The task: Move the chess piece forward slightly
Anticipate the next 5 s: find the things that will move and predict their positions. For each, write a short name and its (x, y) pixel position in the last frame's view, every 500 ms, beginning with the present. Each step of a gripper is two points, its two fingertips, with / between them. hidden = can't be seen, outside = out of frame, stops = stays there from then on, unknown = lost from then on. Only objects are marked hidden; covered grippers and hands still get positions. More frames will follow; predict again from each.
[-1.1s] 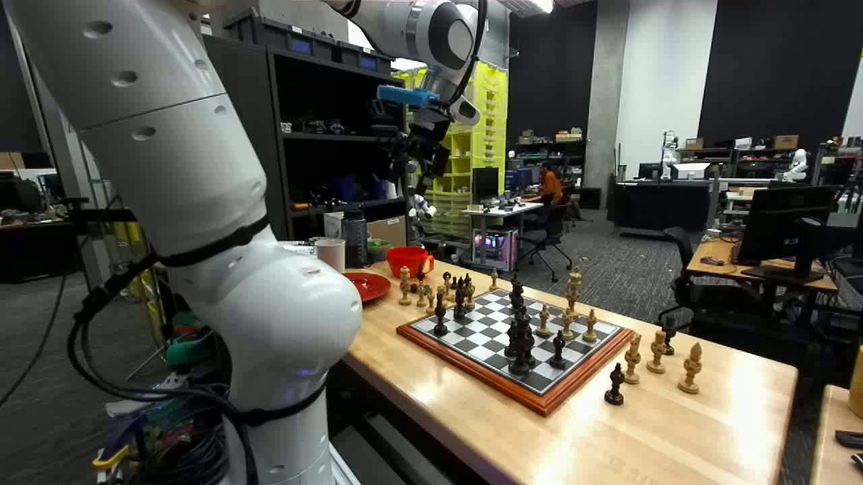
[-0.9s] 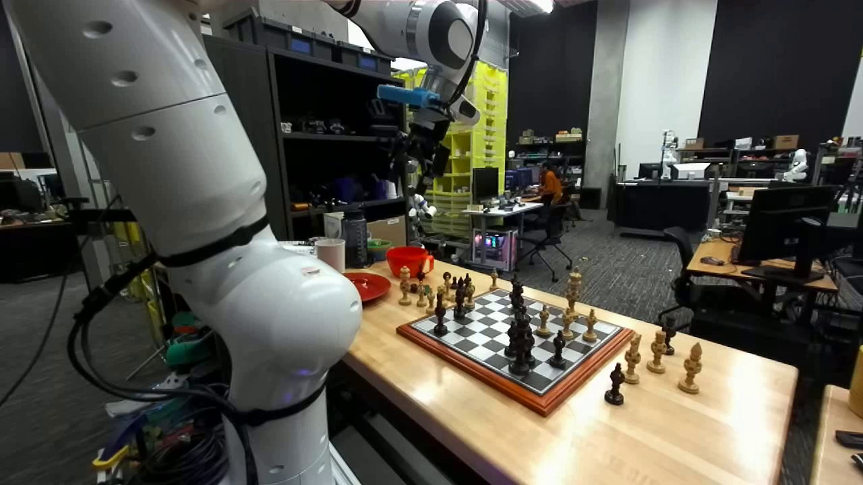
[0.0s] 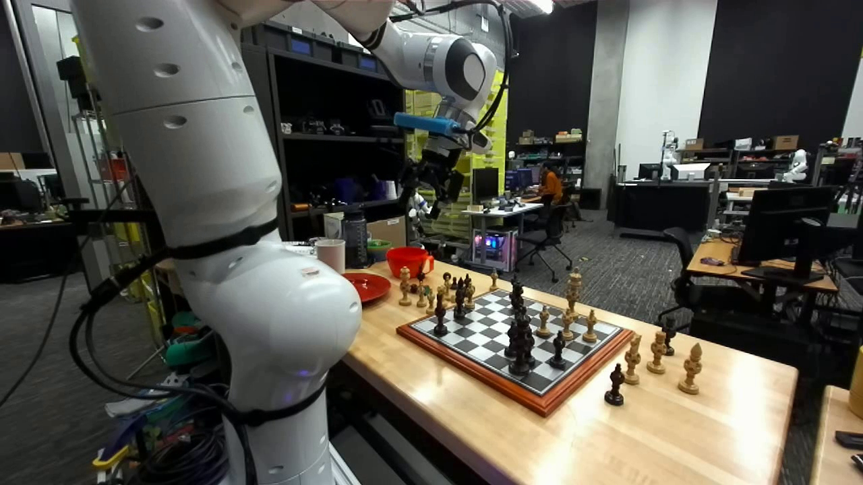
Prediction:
gripper: (431, 220)/(402, 208) (452, 253)/(421, 240) (458, 257)/(427, 244) (478, 272)/(449, 259) (483, 284)/(452, 273) (479, 288)/(446, 278) (477, 295)/(443, 289) (473, 297)/(438, 293) (471, 299)/(437, 295) (474, 297)/(440, 294) (474, 299)/(446, 296)

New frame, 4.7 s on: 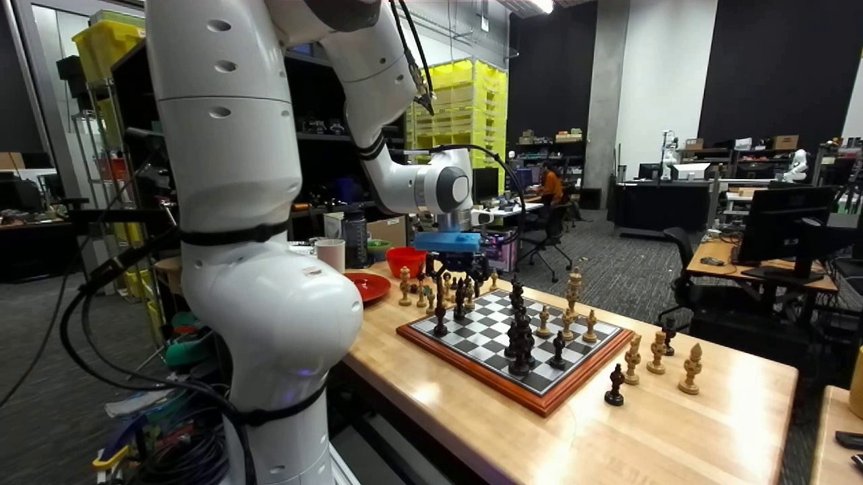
dark chess piece: (460, 303) (460, 303) (459, 302) (459, 301) (454, 302) (446, 304) stops
gripper: (476, 296)/(442, 293) (469, 302)/(451, 300) (466, 303)/(457, 302) (465, 303)/(456, 302) (460, 299)/(451, 298) (452, 304)/(443, 303) (446, 306)/(437, 305) (450, 306)/(433, 304) (458, 297)/(425, 292) (454, 275)/(419, 269) (462, 249)/(428, 239)

